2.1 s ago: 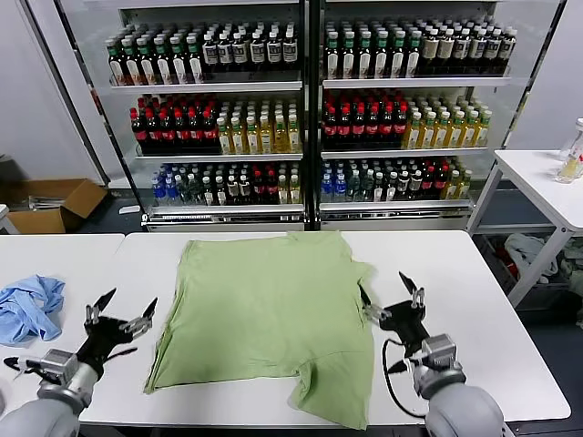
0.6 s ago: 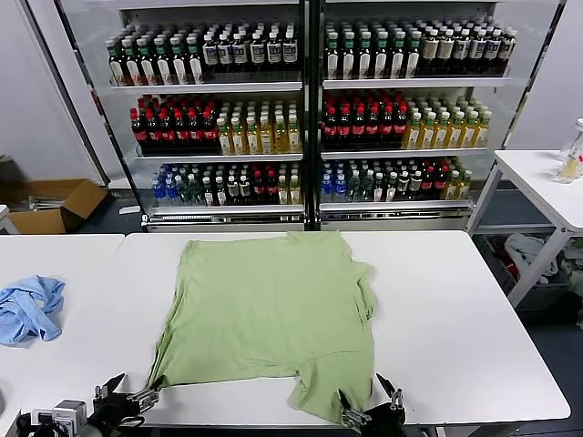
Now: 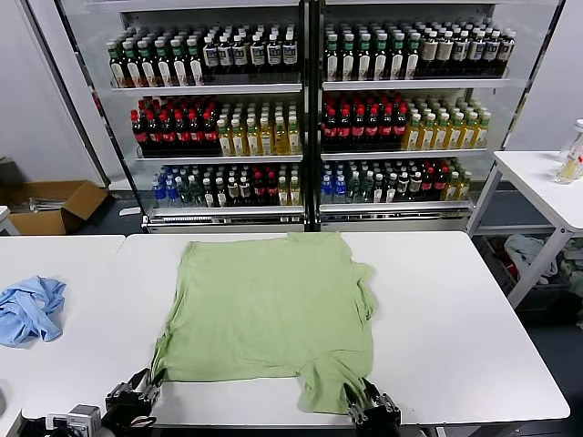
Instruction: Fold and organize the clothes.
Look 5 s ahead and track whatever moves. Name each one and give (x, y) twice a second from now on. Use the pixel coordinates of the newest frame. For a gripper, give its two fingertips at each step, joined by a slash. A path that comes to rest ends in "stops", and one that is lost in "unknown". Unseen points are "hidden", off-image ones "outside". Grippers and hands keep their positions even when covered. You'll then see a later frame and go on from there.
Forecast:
light green shirt: (271, 313) (271, 312) (275, 318) (278, 317) (281, 315) (282, 312) (282, 306) stops
robot's left gripper: (153, 376)/(167, 377) (166, 372)/(168, 372) (157, 377)/(160, 377) (154, 397)/(156, 397) (145, 367)/(147, 367) (157, 330)/(159, 330) (173, 313)/(175, 313) (172, 306)/(178, 306) (157, 313)/(184, 313) (154, 340)/(186, 341) (169, 346)/(180, 346)
robot's right gripper: (361, 393)/(348, 397) (357, 385)/(354, 386) (380, 386)/(378, 387) (386, 409)/(383, 411) (384, 371)/(382, 372) (381, 327)/(379, 328) (378, 307)/(375, 307) (379, 309)/(369, 313) (396, 319)/(366, 328) (392, 334)/(364, 341) (380, 341)/(372, 342)

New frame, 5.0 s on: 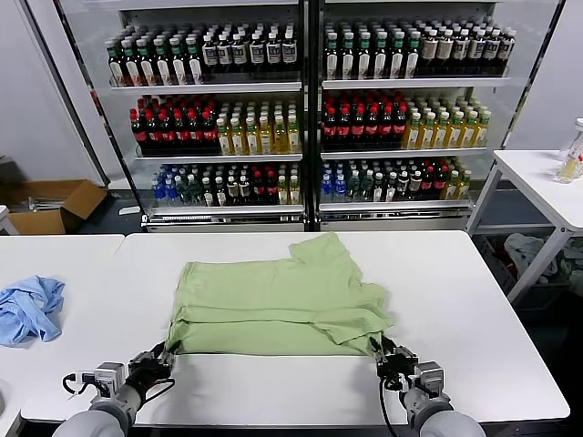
light green shirt: (282, 303) (282, 319) (285, 337) (285, 342) (285, 342) (285, 342) (285, 342) (285, 342) (285, 342) (285, 344) (284, 348)
robot's left gripper: (170, 346)/(180, 346) (171, 361)/(173, 361) (167, 381)/(174, 382) (161, 341)/(192, 349) (160, 303)/(194, 309) (165, 287)/(195, 291) (164, 288)/(193, 292) (173, 291)/(189, 293) (185, 296)/(187, 296) (179, 286)/(180, 287) (176, 302)/(178, 302)
robot's right gripper: (379, 341)/(373, 342) (390, 356)/(387, 357) (400, 367)/(393, 368) (408, 304)/(379, 310) (383, 253)/(351, 256) (360, 247)/(331, 250) (349, 252)/(321, 255) (339, 258)/(325, 259) (333, 258)/(331, 258) (346, 256)/(344, 256) (363, 281)/(361, 281)

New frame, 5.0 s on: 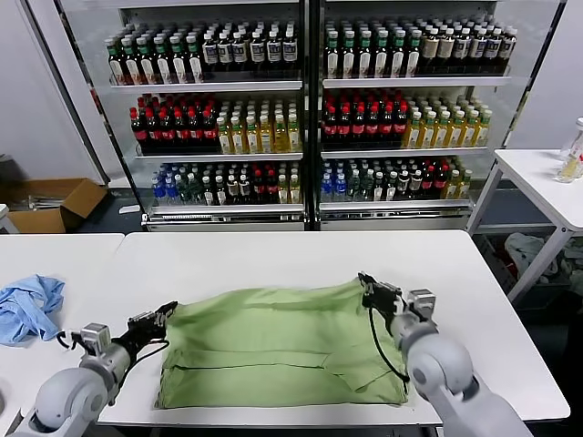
light green shirt: (284, 348) (284, 358) (284, 362) (284, 362) (284, 362) (282, 362) (265, 359) (230, 355) (194, 351) (226, 353) (237, 352)
robot's left gripper: (176, 302)/(178, 302) (169, 319)/(171, 319) (172, 329)/(174, 330) (159, 329)/(175, 331) (151, 339)/(188, 339) (160, 352)/(184, 348) (172, 351)/(175, 351) (116, 321)/(119, 321) (114, 305)/(117, 305) (213, 313)/(215, 313) (257, 313)/(261, 313)
robot's right gripper: (363, 281)/(361, 281) (375, 308)/(372, 309) (378, 330)/(376, 330) (388, 328)/(370, 332) (409, 329)/(370, 337) (411, 333)/(371, 341) (412, 332)/(372, 340) (413, 326)/(373, 334) (421, 322)/(380, 330) (426, 323)/(384, 331) (428, 325)/(387, 333)

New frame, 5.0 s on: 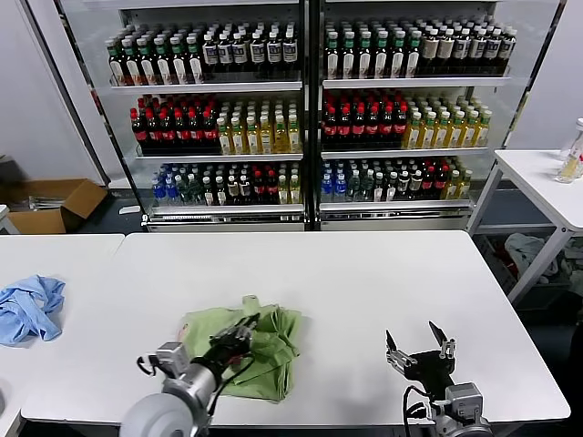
light green shirt: (237, 352) (237, 352) (237, 352) (237, 352) (232, 351) (132, 335) (143, 325) (200, 328) (245, 333) (255, 337) (253, 336)
robot's left gripper: (257, 313)/(261, 313) (223, 299)/(246, 298) (170, 330)/(205, 330) (175, 340)/(200, 340) (183, 339)/(187, 339) (90, 298)/(93, 298) (162, 295)/(164, 294) (262, 305)/(264, 304) (278, 289)/(291, 285) (193, 282)/(230, 281) (142, 291)/(185, 291)
robot's right gripper: (428, 325)/(387, 333) (423, 319)/(382, 326) (423, 317)/(382, 326) (422, 316)/(382, 325) (423, 318)/(382, 326) (423, 315)/(382, 323) (426, 318)/(385, 327) (429, 322)/(387, 331) (431, 320)/(389, 329) (375, 320)/(338, 327) (318, 334)/(292, 339)

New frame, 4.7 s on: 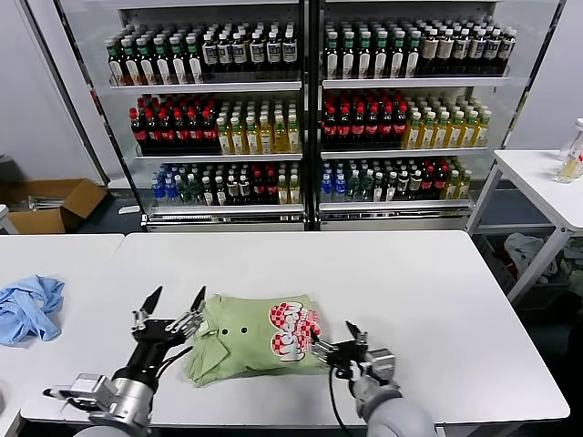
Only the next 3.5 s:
light green shirt: (255, 337) (252, 336) (280, 337) (310, 338) (332, 340) stops
robot's left gripper: (165, 285)/(205, 285) (137, 292)/(181, 292) (140, 289)/(184, 292) (161, 281)/(203, 289) (181, 275)/(220, 288) (174, 267)/(213, 280) (154, 261)/(194, 269) (155, 258)/(195, 266)
robot's right gripper: (344, 326)/(309, 333) (312, 335)/(294, 338) (319, 330)/(316, 330) (373, 330)/(370, 330) (399, 328)/(379, 329) (443, 296)/(403, 297) (449, 283)/(409, 285) (457, 266)/(416, 273)

